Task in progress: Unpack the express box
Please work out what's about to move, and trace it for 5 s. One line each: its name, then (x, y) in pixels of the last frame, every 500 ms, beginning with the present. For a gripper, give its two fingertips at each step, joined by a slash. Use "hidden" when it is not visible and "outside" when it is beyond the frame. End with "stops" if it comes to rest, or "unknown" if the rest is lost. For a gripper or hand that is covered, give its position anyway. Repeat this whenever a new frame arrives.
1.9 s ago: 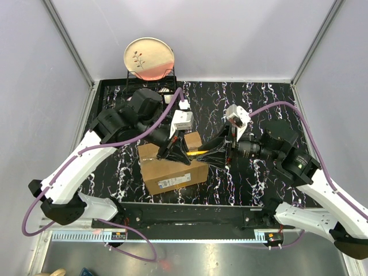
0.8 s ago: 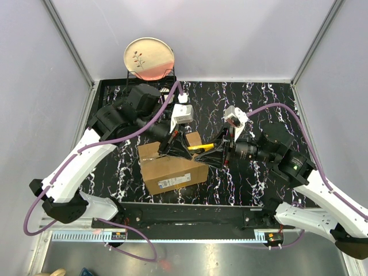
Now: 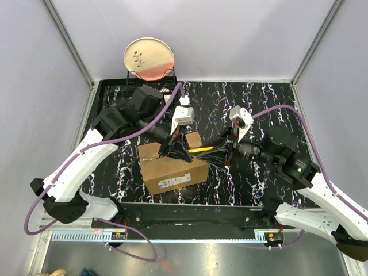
brown cardboard box: (173, 164) (173, 164) (173, 164) (173, 164) (173, 164) (173, 164) (174, 167) (175, 170) (181, 171) (157, 162) (165, 159)
yellow utility knife: (201, 150) (205, 149) (214, 139) (223, 124) hidden hidden hidden hidden (214, 130) (231, 151) (223, 167)
robot's left gripper: (193, 159)/(193, 160) (193, 160)/(193, 161) (192, 146)/(192, 163) (181, 142)/(182, 161) (184, 135)/(185, 154) (185, 134)/(186, 152) (187, 138)/(187, 156) (188, 146)/(188, 152) (188, 145)/(188, 145) (167, 147)/(167, 147) (170, 140)/(170, 140)
robot's right gripper: (197, 154)/(199, 148) (195, 153)/(196, 148) (198, 146)/(199, 146) (217, 121)/(218, 121) (204, 114)/(204, 114) (185, 120)/(185, 120) (186, 127)/(187, 127) (190, 133)/(190, 133) (208, 129)/(209, 129) (235, 147)/(236, 147) (223, 166)/(224, 166)

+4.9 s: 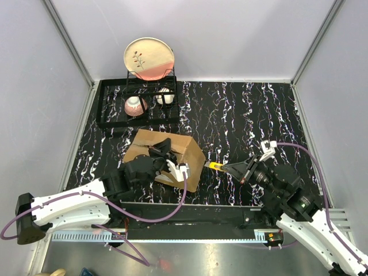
brown cardboard box: (165, 159) (168, 159) (185, 174) (172, 195) (170, 198) (175, 199) (176, 199) (178, 200) (178, 200) (177, 199) (175, 200)
yellow utility knife: (223, 168) (223, 162) (239, 166) (229, 162) (231, 174) (220, 178) (213, 176) (208, 174) (204, 173) (202, 174) (199, 177)
robot's left gripper: (169, 140)/(169, 140) (176, 140)/(176, 140) (184, 143)/(184, 143) (180, 165)/(180, 165) (176, 169)/(176, 169) (179, 168)/(179, 168) (184, 167)/(184, 167) stops
robot's right gripper: (224, 166)/(224, 166) (224, 161)/(225, 161) (242, 165)/(243, 164) (225, 160)/(225, 160) (229, 173)/(229, 172) (217, 176)/(217, 175) (205, 172)/(205, 171) (204, 174)/(204, 173) (202, 173)/(202, 172) (199, 174)/(199, 173) (196, 176)/(195, 175)

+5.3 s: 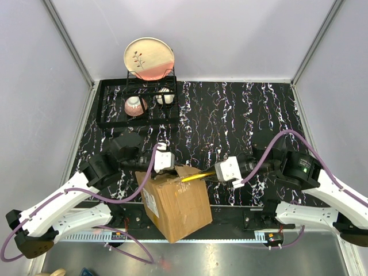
robot's left gripper: (183, 168)/(183, 168) (183, 169)/(183, 169) (183, 170)/(183, 170) (185, 170)/(185, 170) (187, 173)/(187, 173) stops
robot's right gripper: (198, 175)/(198, 174) (205, 172)/(205, 171) (206, 172)/(206, 171) (208, 171)/(208, 170) (208, 172)/(208, 171) (208, 174)/(207, 173) (207, 173)/(207, 172) (204, 174)/(204, 174) (201, 176)/(201, 175) (199, 177)/(199, 176) (195, 179)/(195, 178)

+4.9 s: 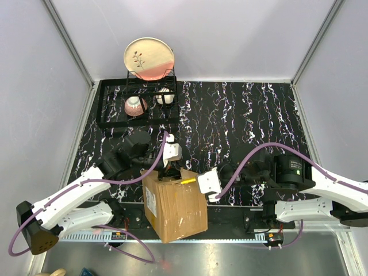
brown cardboard box: (175, 204) (176, 205) (181, 205) (180, 193) (177, 166) (186, 180) (190, 186) (190, 186) (188, 181) (181, 167) (181, 167)
yellow utility knife: (195, 180) (196, 181) (205, 181) (219, 175) (208, 180) (199, 185) (201, 190) (218, 213) (218, 195) (213, 166) (216, 158)
robot's left gripper: (189, 173)/(189, 173) (189, 174)/(189, 174) (189, 173)/(189, 173) (184, 164)/(184, 164) (181, 132)/(181, 132) (180, 143)/(180, 143) (171, 126)/(173, 128) (156, 139)/(158, 142) (164, 143)/(165, 145) (162, 154)/(163, 156) (163, 123)/(166, 132)
robot's right gripper: (196, 178)/(196, 178) (198, 180)/(197, 179) (205, 181)/(205, 180) (219, 174)/(219, 173) (216, 179)/(216, 178) (200, 187)/(200, 186) (204, 190)/(205, 189) (220, 217)/(220, 217) (219, 189)/(219, 189) (211, 165)/(211, 164) (215, 157)/(215, 156)

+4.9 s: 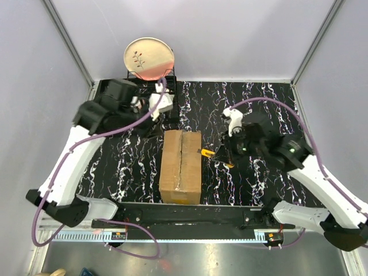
yellow utility knife: (217, 158) (208, 159) (213, 154) (217, 151) (219, 148) (217, 145) (212, 156) (216, 162) (213, 156) (207, 146) (200, 137)
robot's left gripper: (162, 129)/(164, 135) (193, 136)/(189, 158) (201, 149)/(199, 158) (205, 154)/(204, 154) (207, 149)/(207, 149) (208, 152)/(207, 153) (194, 141)/(194, 154) (172, 139)/(168, 153) (187, 154)/(178, 171) (187, 142)/(179, 155) (181, 147)/(174, 160)
robot's right gripper: (215, 157)/(215, 157) (206, 159)/(206, 158) (207, 155)/(207, 155) (208, 158)/(217, 138) (210, 157)/(219, 137) (207, 145)/(208, 142) (207, 149)/(208, 147) (214, 160)/(215, 159) (225, 151)/(227, 150) (216, 145)/(217, 145) (199, 134)/(200, 134)

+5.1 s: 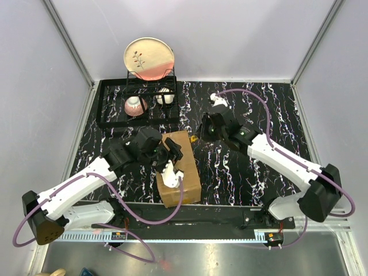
brown cardboard box: (178, 169) (174, 173) (173, 176) (172, 174) (169, 168) (167, 165) (164, 164) (163, 163) (164, 163) (163, 163) (169, 164)
yellow utility knife: (200, 136) (186, 134) (185, 139) (194, 139) (208, 135) (212, 140) (207, 152) (204, 160) (205, 163) (207, 168) (209, 167)
robot's left gripper: (181, 148)/(173, 161) (178, 158)/(170, 172) (179, 163)/(173, 177) (182, 158)/(181, 163) (179, 154)/(179, 154) (171, 152)/(171, 152) (169, 149)/(169, 149) (169, 147)/(169, 147) (169, 148)/(169, 148) (168, 146)/(168, 146) (172, 142)/(172, 142)
robot's right gripper: (197, 133)/(198, 133) (183, 131)/(185, 131) (183, 137)/(185, 138) (183, 136)/(185, 136) (191, 135)/(193, 135) (222, 139)/(224, 138) (210, 150)/(211, 149) (196, 163)/(197, 161) (198, 160)/(199, 159) (202, 166)/(203, 165) (206, 164)/(208, 163)

